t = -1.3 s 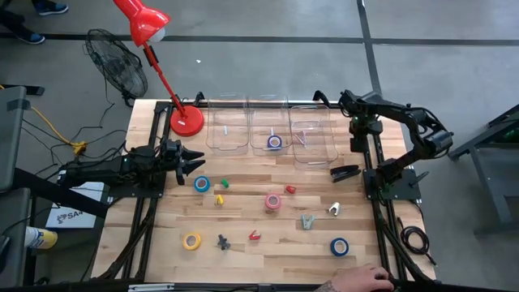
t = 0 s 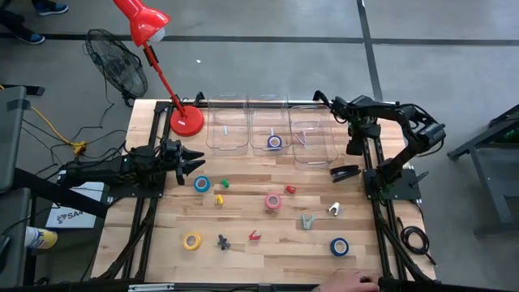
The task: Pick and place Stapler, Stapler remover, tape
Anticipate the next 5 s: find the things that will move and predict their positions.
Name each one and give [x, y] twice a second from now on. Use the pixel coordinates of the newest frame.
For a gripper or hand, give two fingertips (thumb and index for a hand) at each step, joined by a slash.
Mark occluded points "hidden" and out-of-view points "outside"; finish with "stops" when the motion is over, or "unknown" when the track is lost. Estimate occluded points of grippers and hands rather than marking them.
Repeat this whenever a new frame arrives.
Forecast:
human hand: [369, 271]/[381, 277] [366, 272]/[378, 278] [363, 273]/[375, 279] [359, 273]/[371, 280] [349, 274]/[361, 281] [345, 274]/[357, 281] [347, 274]/[360, 281] [354, 276]/[367, 282] [366, 279]/[379, 285] [374, 286]/[388, 290] outside
robot's right gripper: [361, 140]/[359, 147] [363, 139]/[362, 147] [361, 141]/[361, 148] [362, 141]/[362, 149] [361, 142]/[361, 149] [359, 144]/[360, 148] [359, 145]/[359, 147] [359, 143]/[359, 145] [356, 137]/[356, 139] [336, 124]/[335, 126] [322, 101]/[321, 104]

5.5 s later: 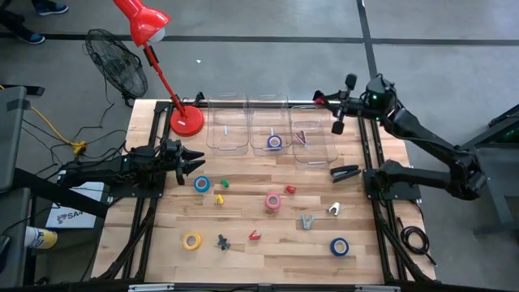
red staple remover: [319, 101] [304, 113] [293, 105] [277, 100] [275, 103] [271, 111] [269, 115] [268, 115] [269, 115] [268, 115] [264, 115]
robot's left gripper: [204, 155]/[205, 161] [203, 151]/[204, 158] [200, 138]/[201, 145] [230, 115]/[235, 125] [256, 106]/[262, 117] [267, 108]/[272, 118] [267, 108]/[273, 118] [268, 109]/[273, 119] [271, 115]/[272, 118] [271, 116]/[272, 119] [266, 114]/[268, 117]
robot's right gripper: [317, 99]/[316, 102] [302, 110]/[302, 113] [291, 103]/[290, 107] [274, 97]/[274, 101] [272, 102]/[273, 106] [270, 109]/[270, 113] [268, 112]/[269, 116] stops

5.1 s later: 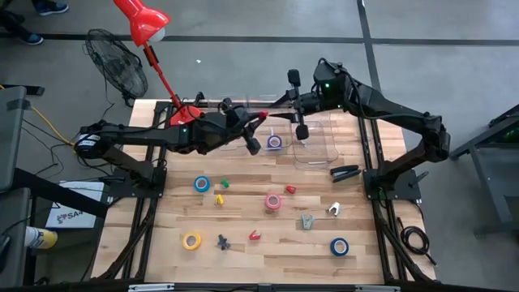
red staple remover: [263, 115] [248, 111] [233, 108] hidden hidden [230, 138] stops
robot's left gripper: [263, 113]/[265, 116] [244, 108]/[247, 110] [230, 110]/[232, 111] [229, 122]/[231, 123] [228, 129]/[233, 132] [226, 129]/[233, 133] [207, 127]/[214, 131] [195, 142]/[203, 146] [192, 165]/[200, 169] [192, 178]/[200, 181] [190, 181]/[198, 183]
robot's right gripper: [268, 108]/[269, 114] [273, 96]/[274, 102] [275, 88]/[277, 91] [280, 78]/[284, 78] [284, 85]/[287, 82] [284, 91]/[287, 88] [292, 104]/[295, 100] [301, 117]/[302, 112] [310, 121]/[312, 117] [317, 125]/[319, 121] [317, 124]/[319, 120]

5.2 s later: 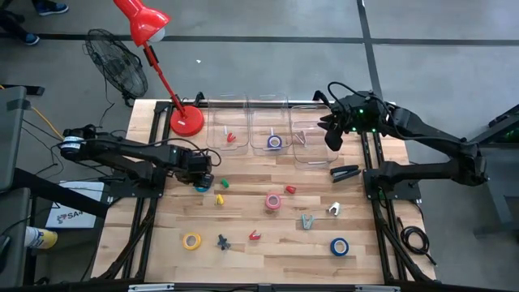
light blue tape roll: [202, 184] [207, 184] [236, 167] [254, 140] [261, 131] [264, 132] [264, 133] [265, 133] [267, 131] [273, 126] [276, 127]
robot's left gripper: [195, 181]/[200, 183] [201, 182]/[202, 183] [232, 163]/[233, 164] [253, 129]/[253, 131] [260, 122]/[261, 124] [262, 124]/[263, 126] [262, 124]/[263, 126] [261, 123]/[263, 127] [258, 121]/[263, 130] [251, 123]/[256, 133] [248, 123]/[254, 132]
robot's right gripper: [317, 124]/[319, 120] [317, 124]/[319, 120] [311, 128]/[312, 124] [302, 126]/[302, 121] [279, 134]/[278, 129] [269, 143]/[267, 137] [268, 143]/[267, 137] [267, 140]/[267, 138] [268, 137]/[268, 136] [276, 128]/[277, 127] [275, 131]/[275, 131]

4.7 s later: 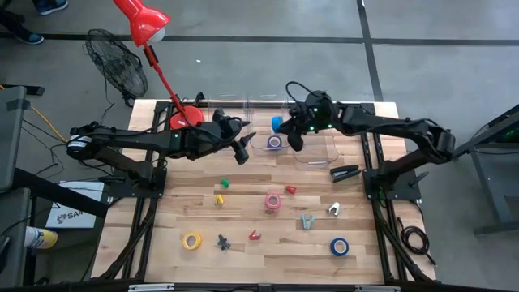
light blue tape roll: [277, 124] [276, 129] [274, 134] [271, 136] [262, 127] stops
clear plastic container: [313, 135] [313, 135] [313, 135] [313, 135] [313, 135] [313, 135] [313, 135] [313, 135] [312, 131] [311, 126] [311, 124]
pale pink staple remover: [300, 138] [300, 138] [300, 138] [300, 138] [300, 138] [300, 138] [300, 138] [300, 138] [300, 133] [299, 128] [299, 126]
robot's left gripper: [250, 122]/[256, 132] [246, 126]/[252, 134] [244, 127]/[250, 136] stops
robot's right gripper: [276, 130]/[276, 129] [275, 132]/[276, 131] [275, 134]/[277, 132] [287, 132]/[292, 127] [330, 147]/[333, 139] [359, 168]/[360, 156] [354, 180]/[354, 168] [326, 184]/[322, 171] [319, 177]/[316, 164] [306, 164]/[306, 151] [311, 164]/[311, 150]

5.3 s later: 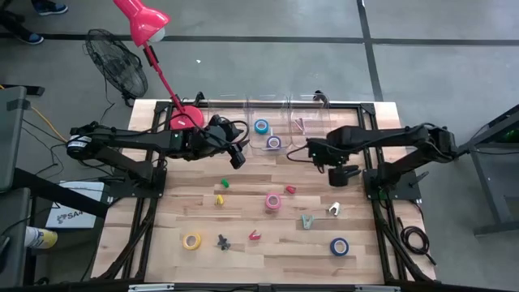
black stapler: [345, 173] [345, 173] [345, 173] [345, 173] [345, 173] [346, 174] [341, 175] [315, 170] [289, 165] [275, 145] [267, 131]
robot's left gripper: [244, 131]/[249, 140] [244, 131]/[249, 140] [244, 133]/[250, 143] [245, 136]/[250, 145] [247, 139]/[251, 149] [247, 141]/[251, 151] [245, 142]/[249, 152] [245, 142]/[249, 152] [247, 140]/[250, 150] [251, 134]/[256, 144] [259, 127]/[263, 138]
robot's right gripper: [334, 172]/[333, 158] [348, 181]/[348, 167] [346, 181]/[344, 164] [343, 184]/[343, 167] [343, 182]/[342, 165] [343, 185]/[340, 169] [344, 185]/[341, 175] [325, 187]/[323, 179] [279, 169]/[279, 160] [261, 145]/[261, 135] [255, 131]/[252, 121]

